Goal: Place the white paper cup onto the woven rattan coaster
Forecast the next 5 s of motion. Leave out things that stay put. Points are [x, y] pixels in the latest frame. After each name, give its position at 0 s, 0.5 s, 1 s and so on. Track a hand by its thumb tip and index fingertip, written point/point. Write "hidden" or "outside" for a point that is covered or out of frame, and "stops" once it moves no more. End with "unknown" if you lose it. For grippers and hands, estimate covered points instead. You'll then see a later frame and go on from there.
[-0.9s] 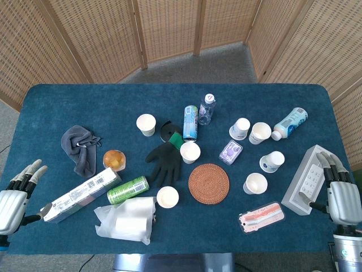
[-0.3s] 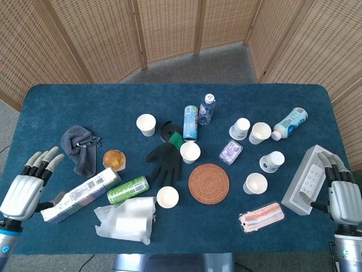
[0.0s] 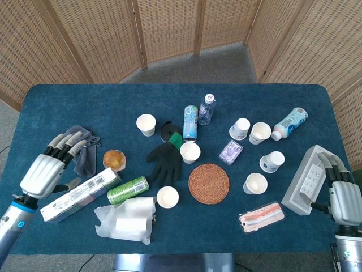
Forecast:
white paper cup: [190, 153] [190, 153] [190, 153] [190, 153] [190, 153] [192, 153] [197, 154] [207, 167] [212, 177] [212, 180] [213, 180]
left robot hand: [80, 179]/[85, 142] [128, 167]/[145, 136] [154, 164]/[173, 134] [171, 163]/[188, 135] [182, 163]/[200, 136] [188, 163]/[205, 138] [193, 164]/[211, 138] [203, 176]/[222, 151] [208, 186]/[228, 163] [208, 189]/[229, 167] [208, 189]/[229, 166]
right robot hand: [300, 193]/[319, 154] [301, 193]/[320, 154] [302, 193]/[322, 153] [305, 192]/[326, 152] [307, 192]/[329, 151] stops

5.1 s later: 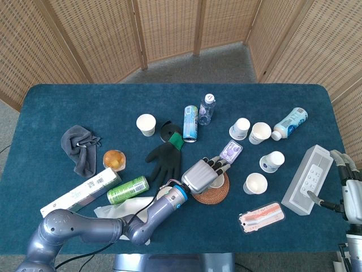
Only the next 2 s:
left robot hand: [208, 189]/[230, 165] [198, 179]/[219, 154] [149, 157]/[166, 126] [75, 175]/[78, 139] [38, 196]/[29, 158]
right robot hand: [308, 192]/[331, 151] [307, 192]/[329, 151] [304, 193]/[325, 153] stops

